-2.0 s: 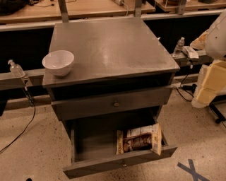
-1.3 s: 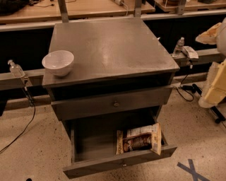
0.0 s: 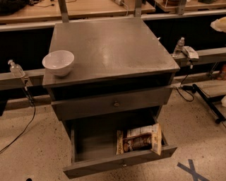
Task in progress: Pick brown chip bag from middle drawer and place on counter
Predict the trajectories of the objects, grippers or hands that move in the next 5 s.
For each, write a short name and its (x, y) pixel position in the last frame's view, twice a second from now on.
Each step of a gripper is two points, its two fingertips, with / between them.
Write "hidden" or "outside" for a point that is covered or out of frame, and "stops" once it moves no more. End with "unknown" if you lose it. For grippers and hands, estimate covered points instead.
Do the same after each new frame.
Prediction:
robot gripper: (211, 25)/(224, 105) (202, 32)/(223, 108) (199, 34)/(224, 109) (197, 35)/(222, 110) (196, 36)/(221, 111) (180, 46)/(204, 114) (135, 75)/(157, 125) (133, 81)/(153, 128) (131, 87)/(149, 130) (133, 94)/(148, 135) (138, 103)/(149, 140)

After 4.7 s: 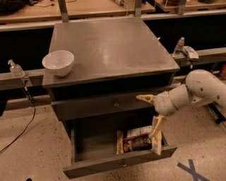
brown chip bag: (139, 139) (139, 139) (139, 139) (139, 140) (140, 139) (142, 135) (145, 132) (147, 128) (149, 122) (151, 112) (154, 96)
robot gripper: (137, 97)/(149, 138) (139, 105)/(149, 141) (140, 116)/(150, 148) (141, 127)/(149, 153) (141, 130)/(145, 145) (141, 128)/(142, 134) (143, 123)/(144, 127) (147, 118)/(148, 121) (151, 112)/(153, 115) (154, 102)/(156, 105) (158, 84)/(160, 87)

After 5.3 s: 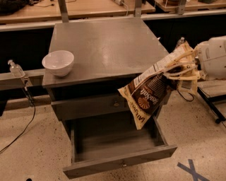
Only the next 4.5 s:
brown chip bag: (157, 85) (157, 70) (153, 57) (143, 46) (133, 38) (125, 35) (117, 34) (121, 42) (126, 50) (129, 55)
robot gripper: (162, 71)/(164, 74) (161, 54)/(164, 57) (156, 38)/(159, 41) (146, 26)/(149, 29) (136, 19)/(139, 22) (127, 15)/(130, 18) (119, 15)/(122, 17) (125, 22)/(127, 24) (131, 29)/(133, 31) (135, 33)/(136, 36)

